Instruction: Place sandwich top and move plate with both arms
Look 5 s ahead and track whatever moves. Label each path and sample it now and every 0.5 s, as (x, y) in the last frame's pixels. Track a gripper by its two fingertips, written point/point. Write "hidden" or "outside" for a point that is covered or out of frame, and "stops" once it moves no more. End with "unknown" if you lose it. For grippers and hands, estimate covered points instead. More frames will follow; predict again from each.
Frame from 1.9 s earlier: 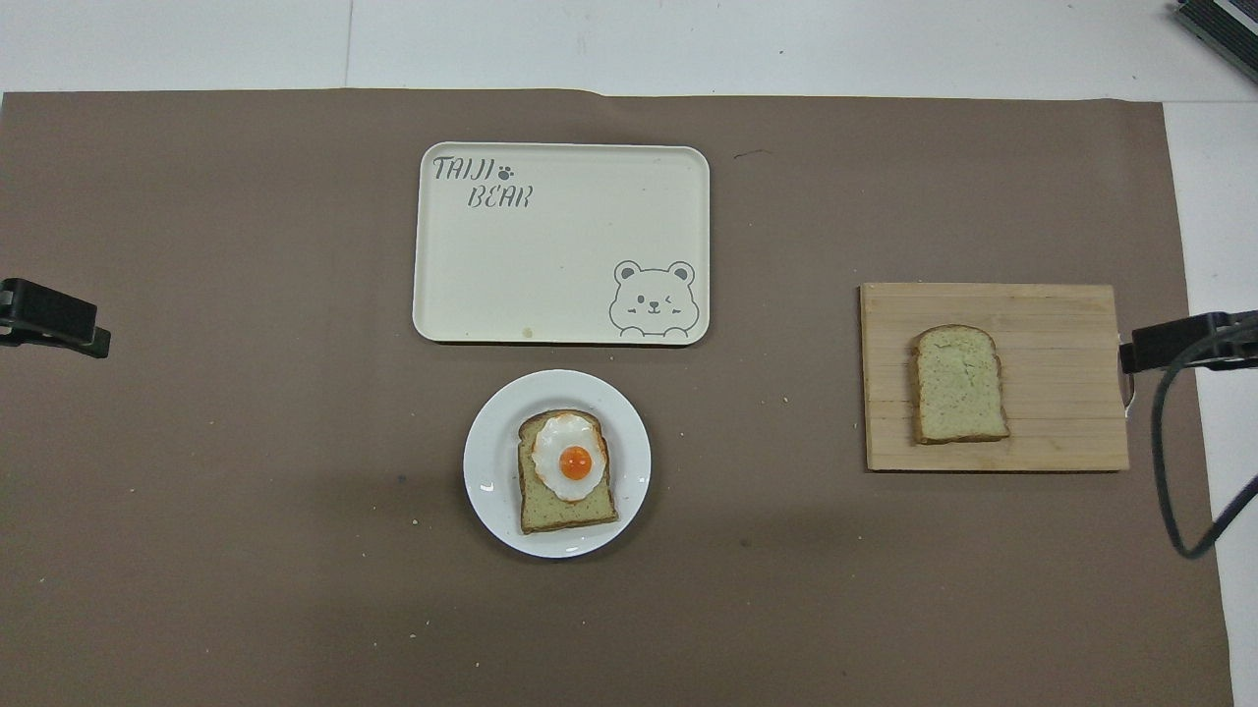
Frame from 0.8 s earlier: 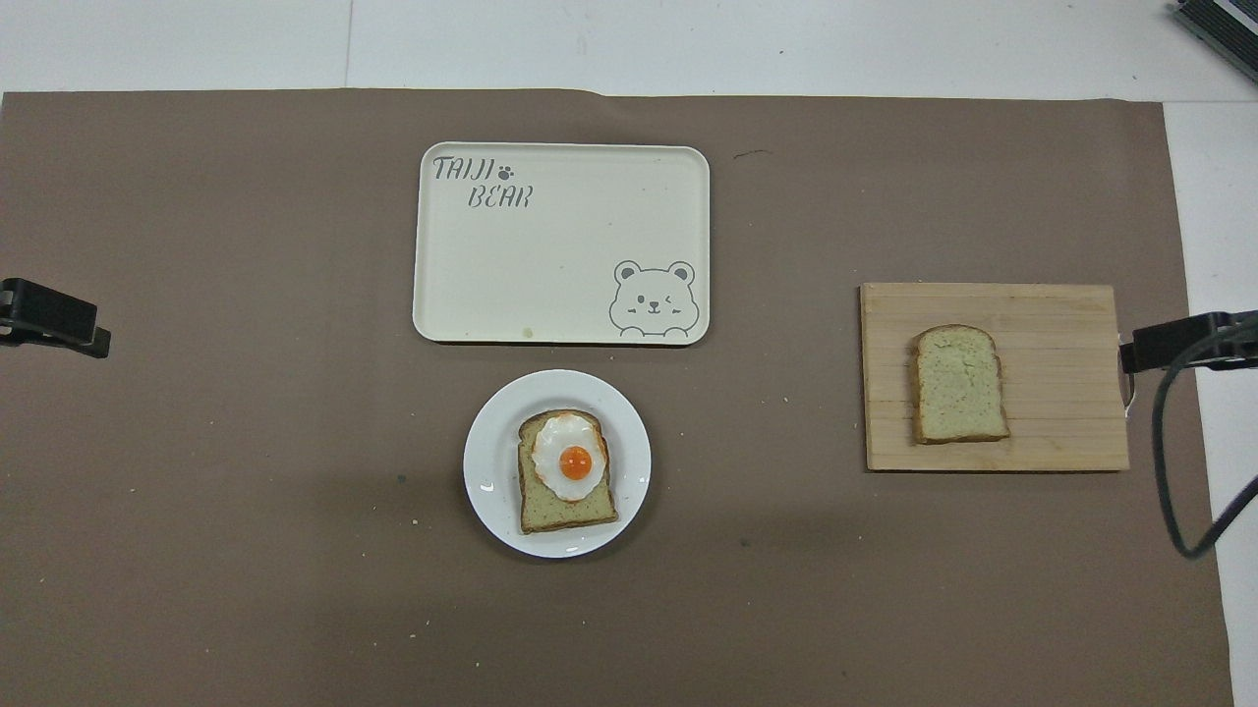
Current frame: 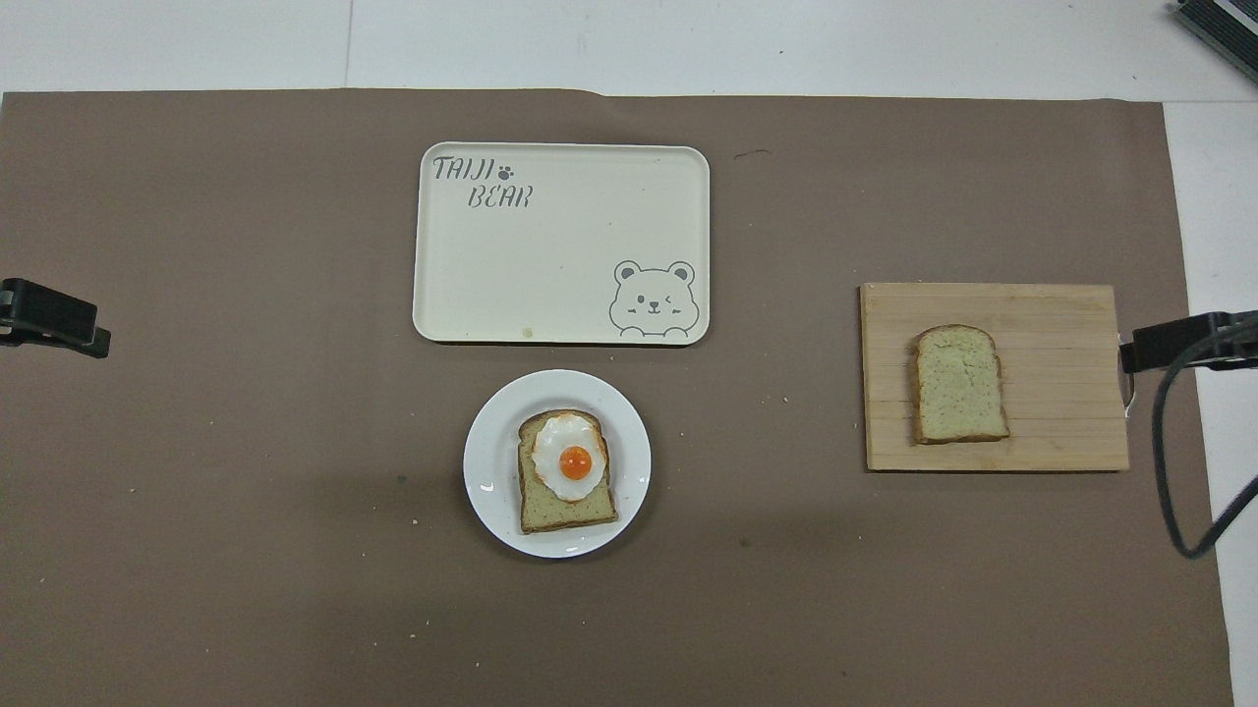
right gripper: (1120, 350)/(1122, 369) (1126, 350)/(1128, 369) (1127, 350)/(1129, 369) (1130, 353)/(1132, 373) (1131, 355)/(1133, 375) (1125, 357)/(1127, 377) (1117, 357)/(1119, 376) (1087, 348)/(1091, 365) (1061, 348)/(1065, 363) (1012, 348)/(1016, 360) (994, 366)/(1002, 372)

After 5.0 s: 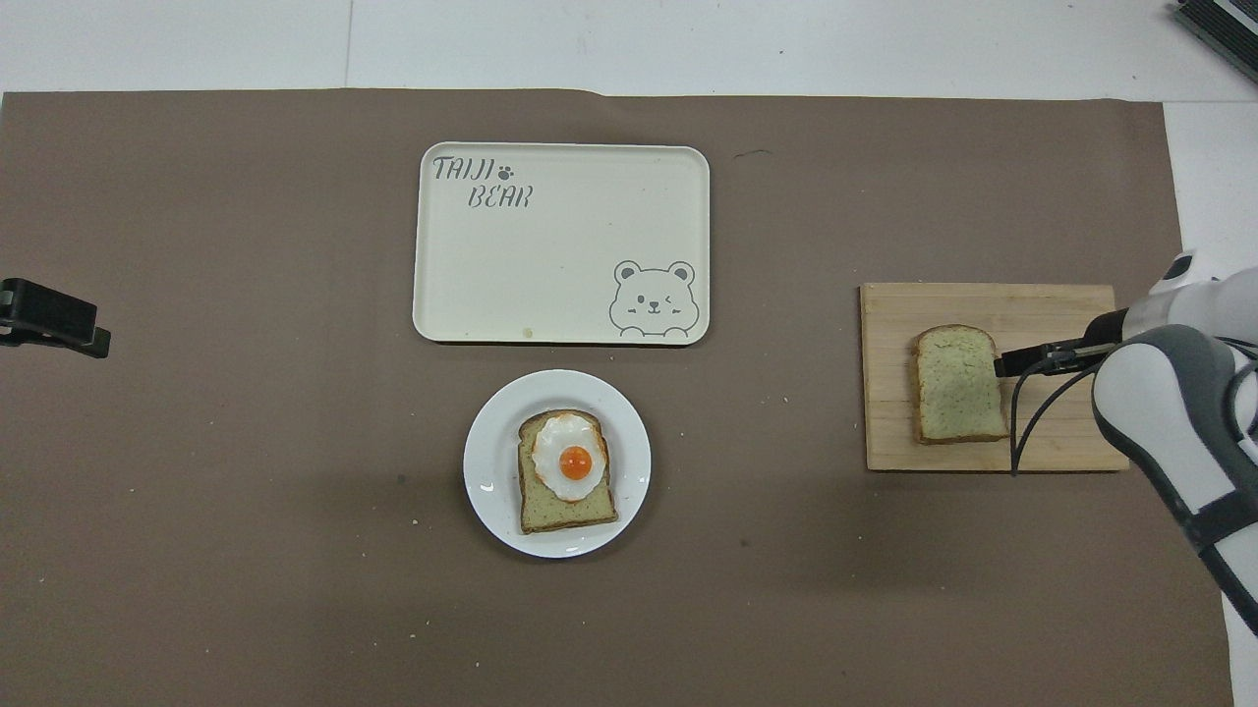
plain bread slice: (959, 385) (959, 385) (959, 385) (959, 385) (959, 385) (965, 380) (987, 376) (1000, 372) (929, 367) (805, 371) (755, 376)
right gripper: (995, 365)/(1003, 371) (982, 377)/(998, 381) (974, 386)/(995, 388) (979, 389)/(995, 391) (987, 389)/(993, 392) (1001, 380)/(1004, 386) (1027, 367)/(1031, 376) (1042, 361)/(1046, 371) (969, 357)/(973, 366) (838, 359)/(842, 369) (780, 361)/(784, 370)

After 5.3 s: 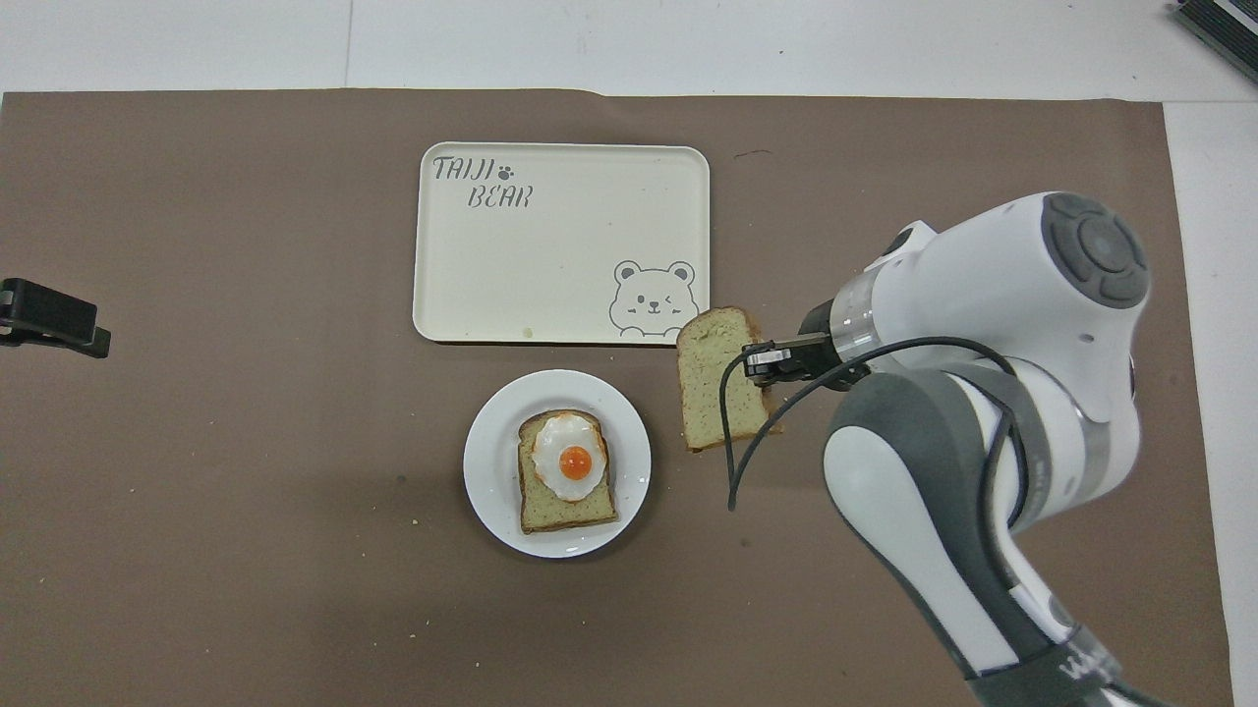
plain bread slice: (723, 379) (567, 427) (532, 452) (532, 475) (551, 467) (558, 458) stops
left gripper: (108, 334)/(106, 353) (108, 334)/(106, 353) (108, 334)/(106, 353) (108, 334)/(106, 353) (108, 334)/(106, 353) (108, 334)/(106, 353) (108, 334)/(106, 353) (128, 335)/(125, 355) (172, 351)/(168, 370) (221, 381)/(217, 398) (287, 419)/(284, 432)
right gripper: (743, 361)/(747, 371) (585, 406)/(588, 414) (545, 431)/(549, 439) (541, 456)/(545, 464) (565, 444)/(572, 454) (574, 424)/(587, 436) (606, 389)/(616, 401) (740, 353)/(745, 367) (878, 343)/(881, 359) (953, 344)/(955, 360) (1027, 334)/(1029, 351)

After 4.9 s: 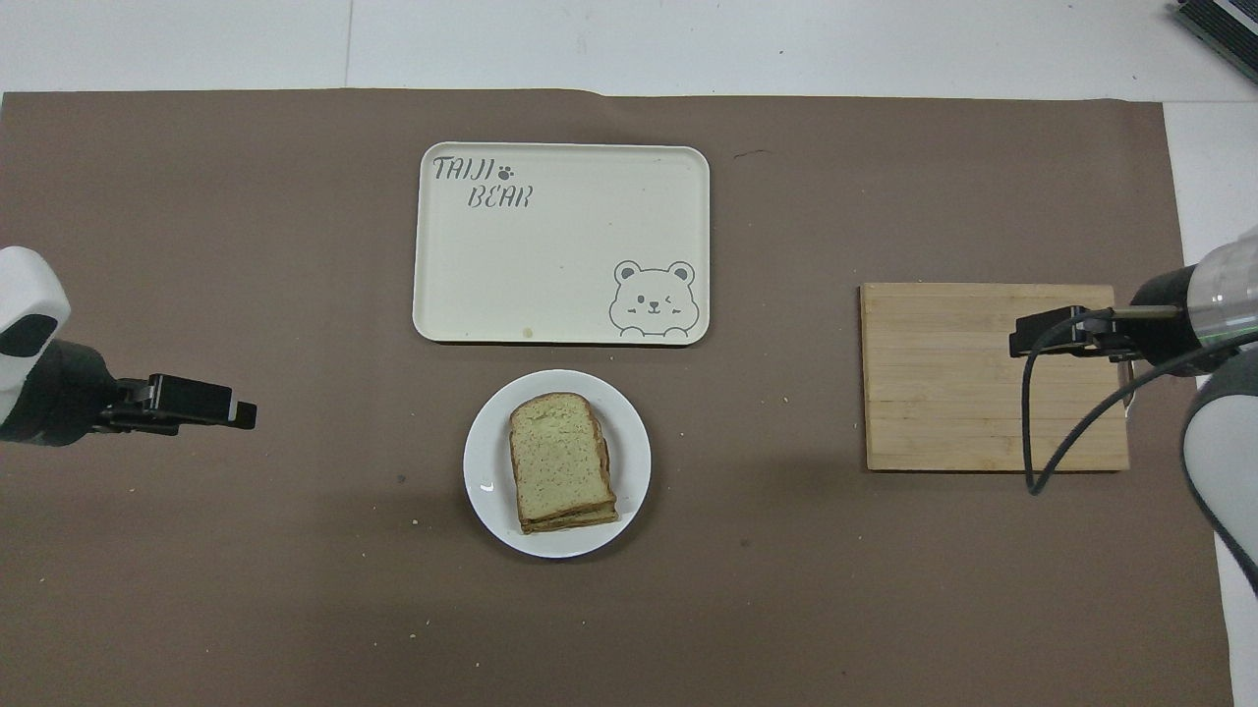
plain bread slice: (558, 458) (558, 458) (558, 458) (558, 458) (557, 450) (549, 392) (540, 303) (541, 242) (547, 220) stops
round white plate: (556, 464) (556, 464) (556, 464) (556, 464) (552, 452) (541, 393) (530, 306) (529, 246) (532, 230) stops
bread slice with fried egg: (566, 471) (566, 471) (566, 471) (566, 471) (561, 461) (551, 404) (542, 317) (542, 257) (544, 240) stops
left gripper: (255, 410)/(252, 424) (418, 454)/(416, 464) (470, 468)/(463, 474) (503, 484)/(487, 488) (500, 475)/(490, 479) (489, 418)/(480, 422) (479, 335)/(469, 341) (481, 276)/(471, 282) (487, 247)/(459, 267) (425, 214)/(384, 250) (302, 226)/(291, 235)
right gripper: (1010, 338)/(1012, 353) (1094, 321)/(1096, 340) (1134, 335)/(1136, 356) (1131, 349)/(1133, 371) stops

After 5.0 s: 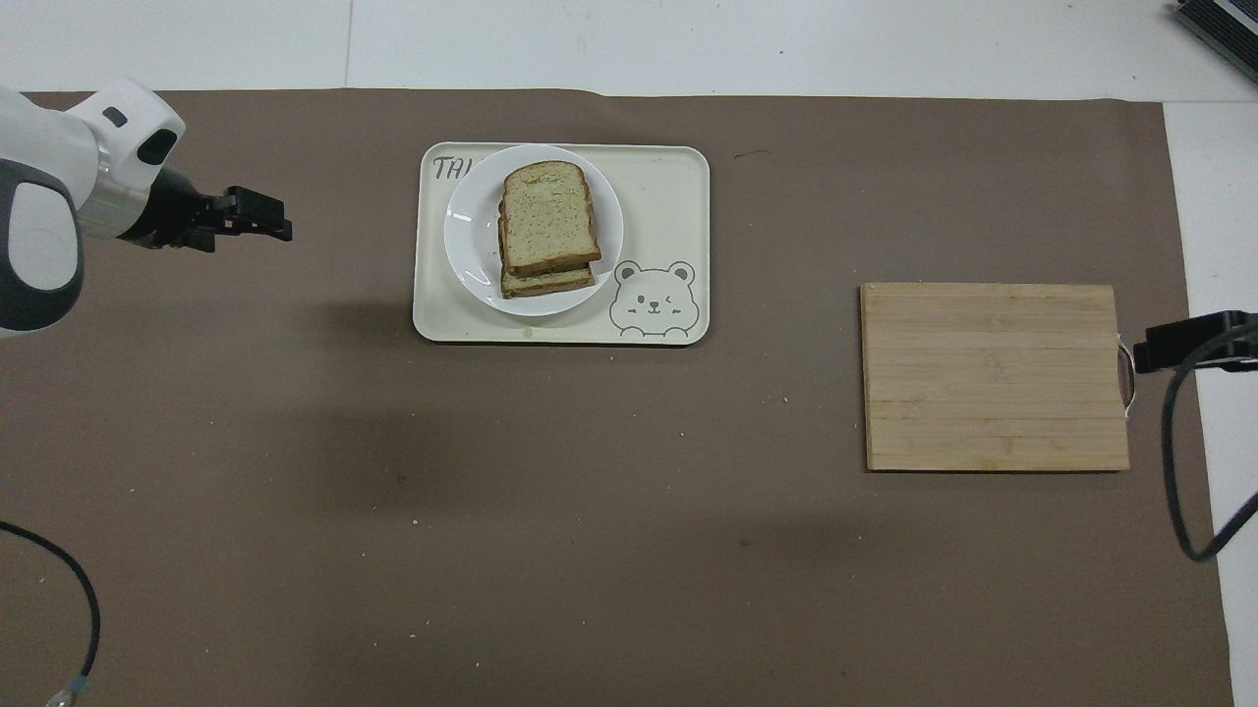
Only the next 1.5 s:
left gripper: (291, 228)/(283, 234) (229, 253)/(224, 264) (130, 306)/(128, 324) (124, 312)/(122, 332)

